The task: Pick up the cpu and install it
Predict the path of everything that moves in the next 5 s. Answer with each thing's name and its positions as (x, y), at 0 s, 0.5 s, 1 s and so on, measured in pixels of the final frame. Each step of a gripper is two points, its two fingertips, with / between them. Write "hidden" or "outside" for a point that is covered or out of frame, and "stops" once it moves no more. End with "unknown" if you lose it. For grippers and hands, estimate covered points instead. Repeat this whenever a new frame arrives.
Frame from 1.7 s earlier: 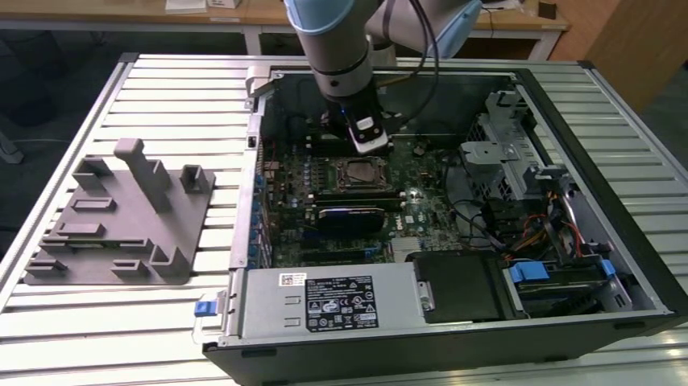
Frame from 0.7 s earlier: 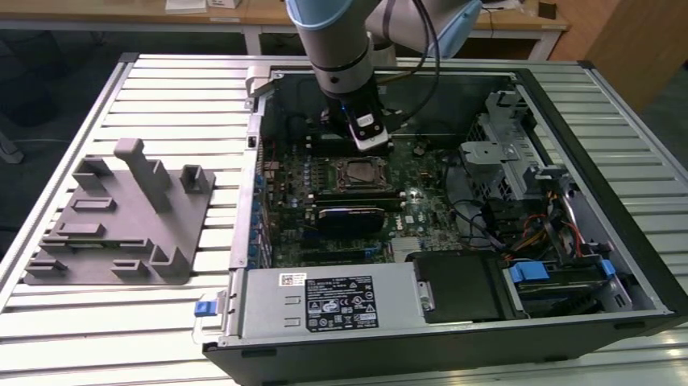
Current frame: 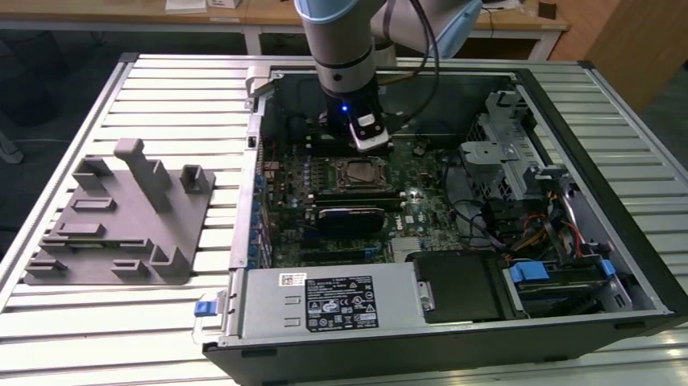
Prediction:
gripper: (363, 153)/(363, 153) (362, 158)/(362, 158) (361, 163)/(361, 163) (361, 169)/(361, 169) (361, 172)/(361, 172) (361, 172)/(361, 172) (361, 170)/(361, 170) (362, 163)/(362, 163) stops

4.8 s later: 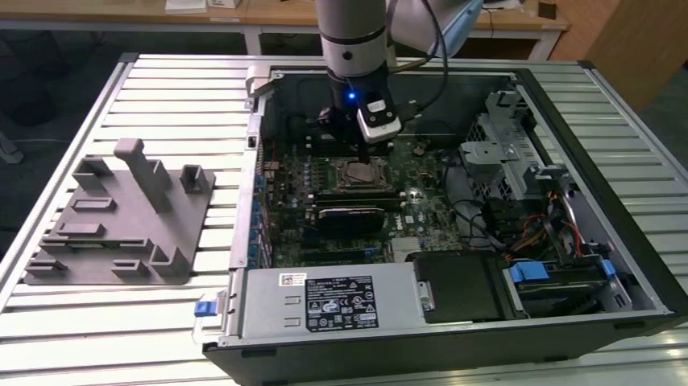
gripper: (364, 159)/(364, 159) (365, 160)/(365, 160) (364, 160)/(364, 160) (364, 160)/(364, 160) (364, 160)/(364, 160) (364, 160)/(364, 160) (364, 162)/(364, 162) (365, 165)/(364, 165) (365, 169)/(365, 169) stops

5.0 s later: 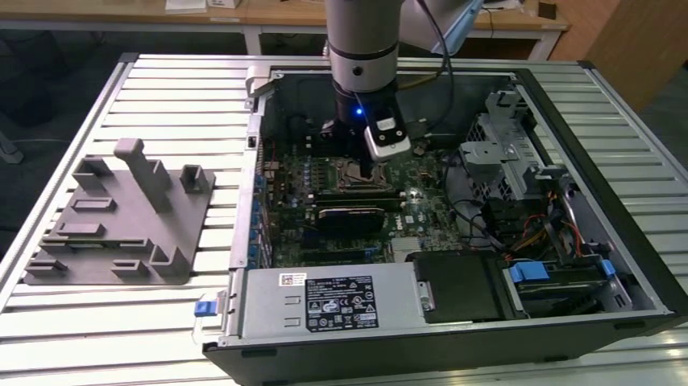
gripper: (366, 174)/(365, 174) (365, 174)/(365, 174) (365, 174)/(365, 174) (365, 175)/(364, 175) (363, 177)/(363, 177) (361, 179)/(361, 179) (359, 182)/(359, 182) (357, 185)/(356, 185) (354, 187)/(353, 187) (351, 189)/(351, 189) (348, 189)/(348, 189)

